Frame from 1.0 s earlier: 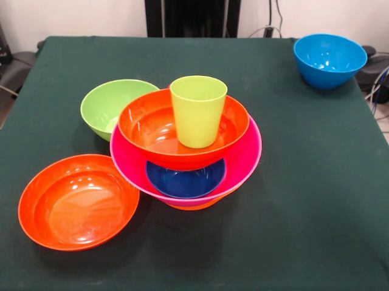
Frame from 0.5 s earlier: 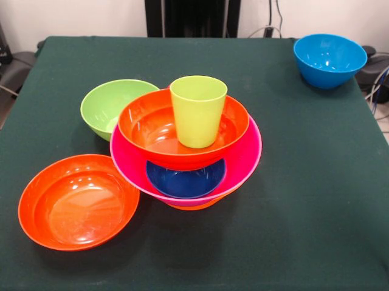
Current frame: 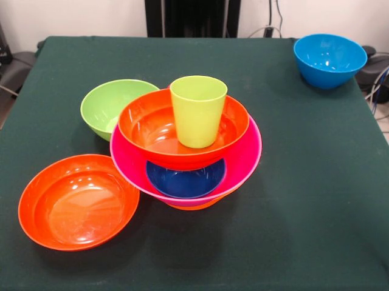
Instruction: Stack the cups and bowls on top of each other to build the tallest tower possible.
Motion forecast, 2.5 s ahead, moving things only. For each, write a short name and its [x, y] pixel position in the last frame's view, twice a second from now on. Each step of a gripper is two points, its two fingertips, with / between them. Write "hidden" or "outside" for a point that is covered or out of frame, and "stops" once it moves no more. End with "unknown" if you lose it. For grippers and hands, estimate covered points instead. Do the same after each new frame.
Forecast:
gripper: outside outside outside outside outside/[363, 116] [366, 142]/[340, 124]

